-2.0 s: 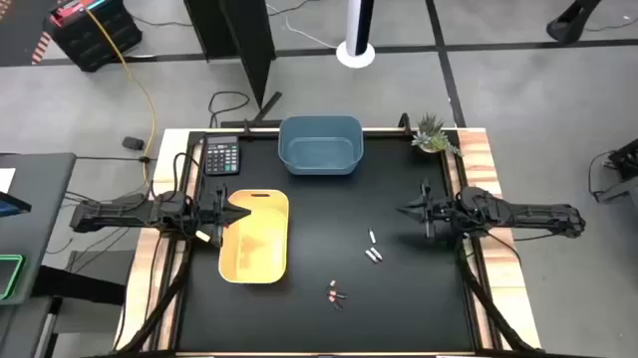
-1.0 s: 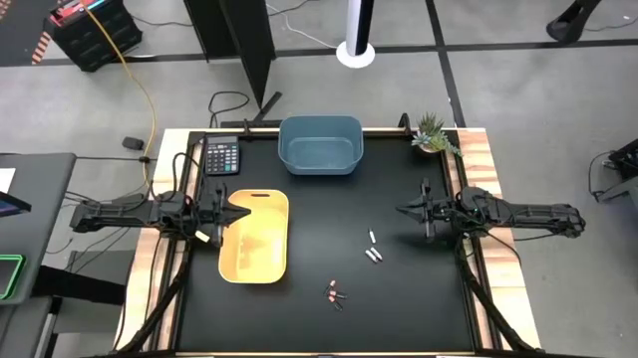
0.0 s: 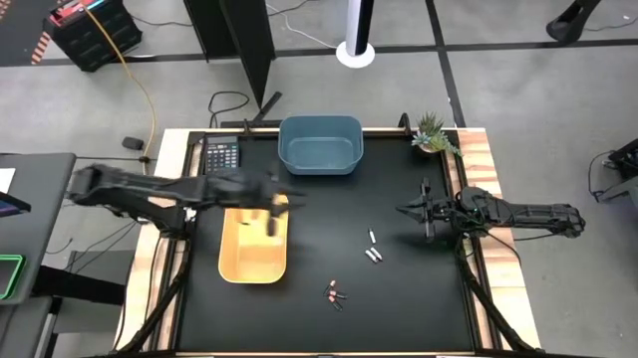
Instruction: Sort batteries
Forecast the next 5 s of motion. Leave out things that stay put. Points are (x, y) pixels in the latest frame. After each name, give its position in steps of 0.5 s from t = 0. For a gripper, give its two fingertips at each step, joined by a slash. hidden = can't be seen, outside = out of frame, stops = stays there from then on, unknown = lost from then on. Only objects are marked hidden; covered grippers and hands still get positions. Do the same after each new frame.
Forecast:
left gripper: (306, 194)/(306, 205) (342, 207)/(338, 229) (341, 243)/(331, 265) (333, 272)/(319, 290) (334, 280)/(320, 293) (336, 283)/(323, 290) (336, 285)/(323, 288) (335, 286)/(323, 287) (333, 286)/(324, 285) stops

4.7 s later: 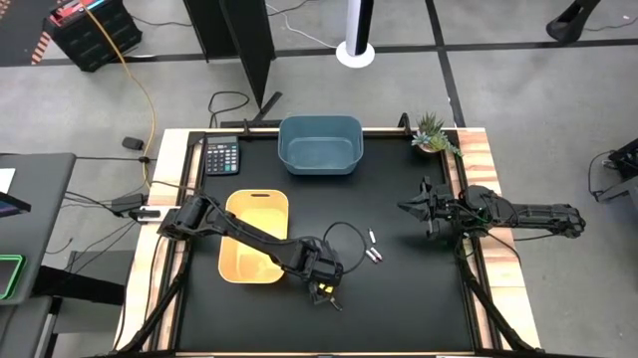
left gripper: (330, 283)/(324, 281) (329, 283)/(323, 281) (328, 282)/(322, 281) (330, 275)/(324, 275) (328, 254)/(324, 257) (303, 236)/(300, 240) (280, 225)/(278, 230) (270, 218)/(269, 223) stops
right gripper: (397, 204)/(397, 206) (397, 204)/(397, 206) (397, 204)/(397, 206) (397, 204)/(397, 206) (397, 204)/(397, 206) (397, 204)/(397, 206) (398, 206)/(398, 210) (397, 206)/(398, 214) (386, 204)/(385, 215) (376, 218)/(372, 231) (373, 225)/(373, 236)

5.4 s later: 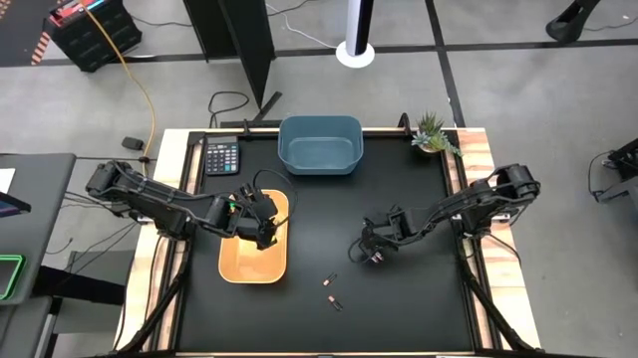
left gripper: (272, 220)/(270, 227) (272, 220)/(270, 227) (272, 220)/(270, 227) (274, 219)/(272, 228) (286, 214)/(284, 230) (301, 210)/(304, 227) (313, 219)/(316, 237) (323, 235)/(322, 254) (332, 257)/(326, 275) (333, 268)/(324, 284) (332, 274)/(326, 284)
right gripper: (370, 231)/(374, 241) (370, 231)/(373, 238) (370, 231)/(373, 236) (357, 204)/(358, 208) (343, 144)/(342, 148) (337, 129)/(335, 136) (338, 120)/(333, 133) (341, 146)/(336, 164) (345, 195)/(344, 217) stops

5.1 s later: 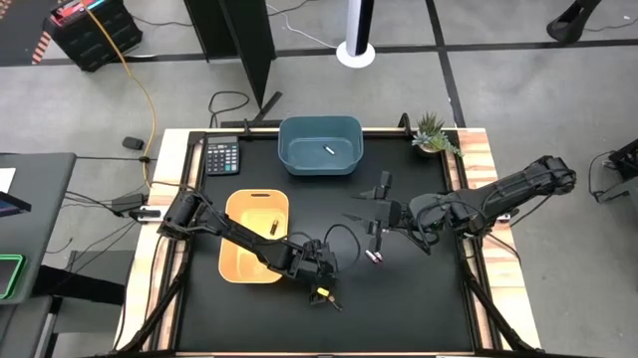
left gripper: (332, 274)/(326, 283) (331, 276)/(327, 282) (325, 265)/(322, 270) (294, 245)/(291, 250) (278, 236)/(275, 241) (271, 232)/(268, 238) (276, 231)/(269, 242) (289, 241)/(282, 259) (311, 275)/(301, 293) (328, 292)/(317, 311) (334, 293)/(323, 311)
right gripper: (350, 196)/(341, 214) (352, 194)/(343, 212) (356, 191)/(345, 208) (366, 191)/(356, 211) (371, 213)/(368, 234) (371, 239)/(376, 260) (364, 250)/(366, 269) (358, 252)/(357, 269) (360, 256)/(357, 272) (367, 258)/(364, 274) (373, 252)/(370, 267)

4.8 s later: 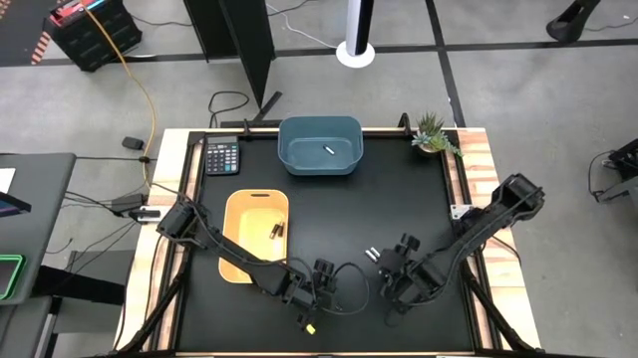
left gripper: (335, 293)/(324, 311) (333, 293)/(322, 310) (333, 285)/(322, 303) (337, 266)/(328, 286) (340, 256)/(333, 277) (341, 255)/(334, 276) (342, 255)/(335, 276) (341, 263)/(333, 283) (341, 273)/(330, 291) (340, 283)/(327, 300) (339, 288)/(326, 305)
right gripper: (376, 256)/(372, 271) (369, 246)/(367, 260) (377, 232)/(374, 245) (380, 239)/(376, 251) (378, 249)/(374, 258) stops

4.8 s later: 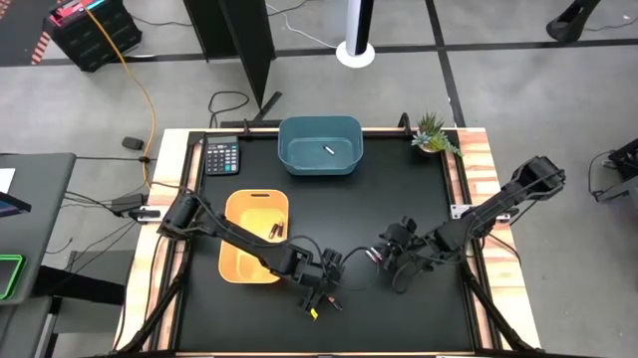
black and copper battery: (335, 302) (340, 303) (346, 301) (351, 296) (357, 290) (366, 285) (375, 278) (382, 273) (389, 268) (396, 263) (398, 261)
white battery: (377, 254) (377, 254) (378, 253) (379, 249) (368, 219) (352, 180) (335, 141) stops
left gripper: (339, 286)/(326, 303) (339, 291)/(326, 307) (340, 291)/(327, 306) (342, 285)/(329, 302) (343, 268)/(333, 288) (332, 236)/(328, 254) (318, 201)/(320, 216) (334, 214)/(333, 231) (350, 227)/(347, 246) (366, 240)/(360, 261) (377, 239)/(370, 257)
right gripper: (377, 247)/(373, 255) (380, 251)/(375, 256) (381, 251)/(376, 255) (382, 247)/(377, 252) (372, 218)/(368, 223) (356, 179)/(353, 184) (339, 140)/(336, 145) (363, 146)/(359, 157) (386, 152)/(381, 170) (410, 158)/(404, 182) (410, 190)/(403, 210)

